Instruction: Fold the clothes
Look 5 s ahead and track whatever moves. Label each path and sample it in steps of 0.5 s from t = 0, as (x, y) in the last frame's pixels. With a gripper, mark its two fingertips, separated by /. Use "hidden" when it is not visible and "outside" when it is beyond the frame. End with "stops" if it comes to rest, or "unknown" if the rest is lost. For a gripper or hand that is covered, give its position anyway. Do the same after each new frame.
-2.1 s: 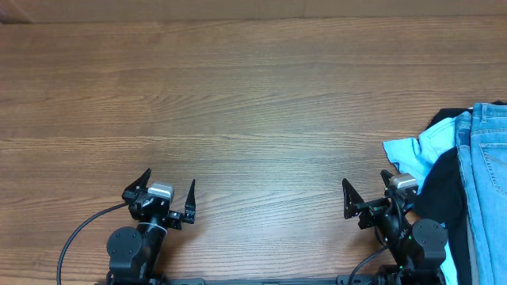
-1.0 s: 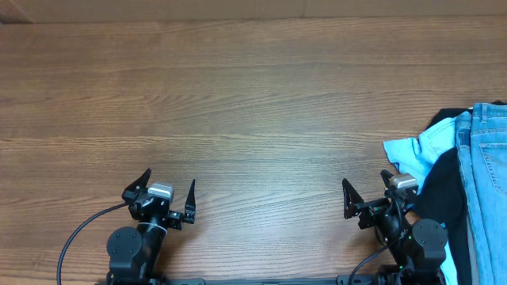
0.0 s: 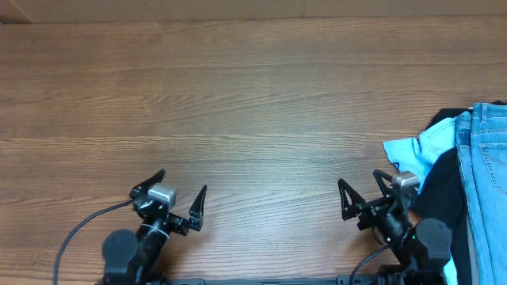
blue jeans: (486, 188) (486, 188) (486, 188) (486, 188) (486, 188) (487, 190) (487, 191) (488, 162) (442, 149) (338, 174) (317, 179)
robot's left gripper: (164, 171)/(204, 185) (147, 146)/(192, 153) (161, 132)/(201, 135) (162, 132)/(202, 135) (162, 126)/(202, 130) (163, 125)/(203, 129) (164, 126)/(204, 130) (166, 126)/(205, 130) (109, 109)/(164, 113) (2, 115)/(86, 106) (51, 115)/(94, 111)
robot's right gripper: (340, 181)/(374, 171) (343, 134)/(377, 134) (385, 86)/(421, 104) (452, 73)/(487, 101) (457, 110)/(489, 135) (459, 127)/(479, 142) (478, 132)/(480, 134) outside outside (169, 86)/(189, 82) (270, 27)/(301, 30)

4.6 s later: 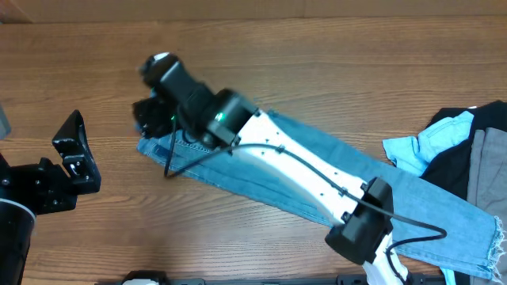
blue jeans: (317, 179) (317, 179) (317, 179) (277, 177) (211, 175) (187, 177) stops
robot's left gripper: outside/(82, 111) (88, 107)/(106, 107) (183, 113)/(183, 113) (189, 141)/(189, 141) (79, 172)/(79, 172) (59, 129)/(60, 128) (52, 160)/(71, 149) (72, 213)/(91, 193) stops
robot's right gripper: (145, 110)/(173, 100) (309, 5)/(342, 13) (407, 42)/(443, 53) (386, 64)/(424, 78) (366, 71)/(405, 83) (348, 105)/(376, 111) (349, 113)/(385, 120) (336, 189)/(359, 201) (351, 204)/(364, 218) (355, 212)/(359, 217) (360, 208)/(360, 208)

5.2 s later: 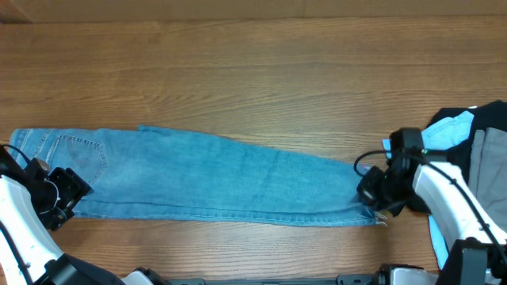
blue jeans: (187, 177) (187, 177) (187, 177) (187, 177) (188, 176) (189, 176) (190, 175) (190, 175) (193, 173) (198, 173) (202, 164)
robot's left gripper: (74, 212)/(92, 190) (64, 211)/(86, 184) (55, 212)/(70, 187) (48, 202)/(62, 180) (57, 191)/(58, 190) (46, 200)/(58, 183) (43, 192)/(47, 186) (35, 192)/(44, 180) (49, 187)/(49, 187) (21, 166)/(21, 166) (32, 114)/(32, 114)
robot's right gripper: (362, 202)/(362, 202) (368, 164)/(368, 164) (365, 163)/(365, 163) (365, 164)/(365, 164) (366, 164)/(366, 164) (369, 167)/(369, 167) (370, 167)/(370, 167) (372, 168)/(372, 168) (372, 168)/(372, 168) (394, 145)/(394, 145) (390, 100)/(390, 100)

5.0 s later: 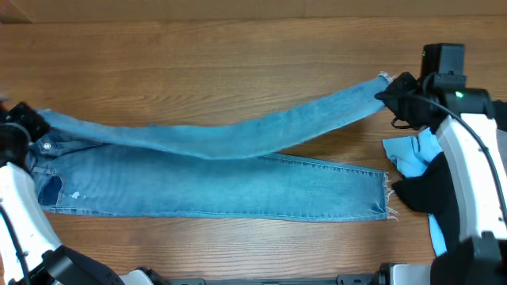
blue jeans: (202, 164) (199, 171) (198, 164) (197, 157) (195, 156) (197, 150) (200, 146) (200, 147) stops
robot's left gripper: (32, 114)/(32, 114) (44, 135)/(45, 135) (38, 105)/(67, 81) (23, 110)/(60, 87) (55, 111)/(78, 98) (62, 120)/(87, 105) (57, 124)/(78, 113) (98, 142)/(108, 137) (55, 171)/(89, 143) (48, 214)/(59, 194) (51, 212)/(60, 194)
robot's right gripper: (390, 100)/(390, 100) (393, 148)/(393, 148) (351, 71)/(370, 101) (372, 101)/(383, 112) (349, 94)/(351, 95) (377, 109)/(377, 109) (396, 100)/(400, 103) (351, 106)/(354, 107) (387, 117)/(393, 123) (380, 103)/(392, 113) (367, 117)/(380, 125)

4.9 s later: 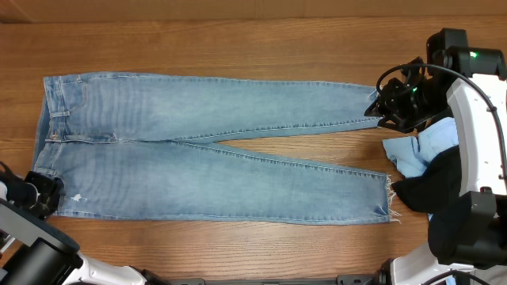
blue jeans: (204, 148) (203, 149) (203, 150) (203, 150) (203, 150) (204, 147) (207, 139) (201, 148) (196, 150) (192, 145) (192, 145)
robot's left gripper: (54, 210)/(62, 192) (47, 222)/(57, 204) (54, 207)/(54, 206) (54, 207)/(55, 206) (54, 207)/(55, 205) (54, 207)/(55, 204) (53, 191)/(53, 191) (37, 188)/(38, 188) (4, 203)/(4, 203) (12, 157)/(12, 157) (15, 162)/(15, 162)
robot's right gripper: (366, 115)/(379, 123) (370, 119)/(383, 127) (387, 114)/(404, 127) (405, 167)/(414, 178) (380, 205)/(396, 225) (382, 219)/(385, 223) (400, 193)/(400, 193) (423, 165)/(423, 165) (425, 145)/(425, 145) (383, 104)/(383, 104) (389, 114)/(389, 114)

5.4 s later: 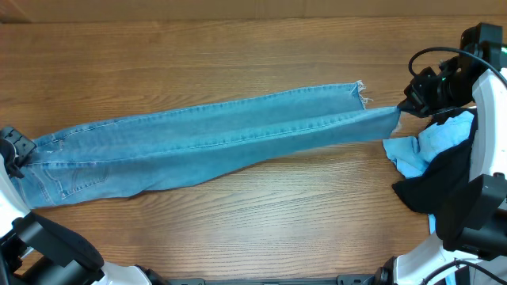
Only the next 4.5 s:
robot's left gripper: (16, 161)/(16, 161) (28, 151)/(28, 151) (41, 142)/(44, 139) (39, 146)/(57, 134) (51, 140)/(57, 136) (51, 144)/(63, 136) (136, 126)/(136, 126) (140, 122)/(141, 122) (96, 114)/(98, 113) (49, 161)/(50, 160)
robot's right gripper: (401, 106)/(401, 106) (404, 97)/(404, 97) (387, 87)/(388, 88) (376, 75)/(386, 85) (343, 103)/(344, 104) (312, 90)/(313, 90) (340, 69)/(343, 70) (349, 94)/(351, 95) (355, 94)/(357, 95) (355, 100)/(358, 101)

